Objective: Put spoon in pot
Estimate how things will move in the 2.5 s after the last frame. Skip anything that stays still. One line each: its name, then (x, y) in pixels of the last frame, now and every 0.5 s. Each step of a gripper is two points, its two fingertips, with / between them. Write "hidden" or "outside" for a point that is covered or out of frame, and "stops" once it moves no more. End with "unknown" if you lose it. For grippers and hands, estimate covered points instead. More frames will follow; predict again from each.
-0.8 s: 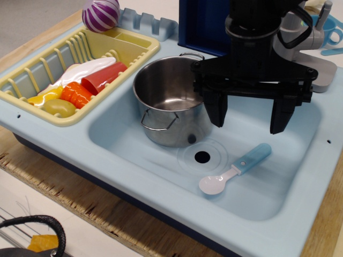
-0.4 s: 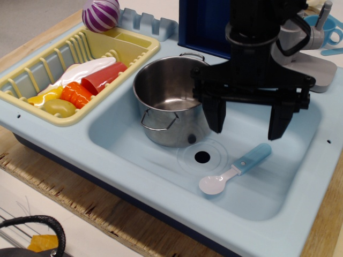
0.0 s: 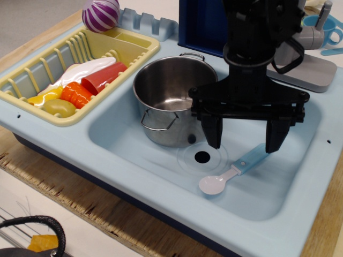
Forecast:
white spoon with blue handle: (236, 169) (236, 169) (236, 169) (234, 173) (235, 158) (237, 139)
black robot gripper: (215, 147)/(271, 152) (216, 163)/(270, 166) (215, 171)/(264, 173) (221, 169)/(249, 171) (225, 152)/(248, 154) (227, 132)/(251, 135)

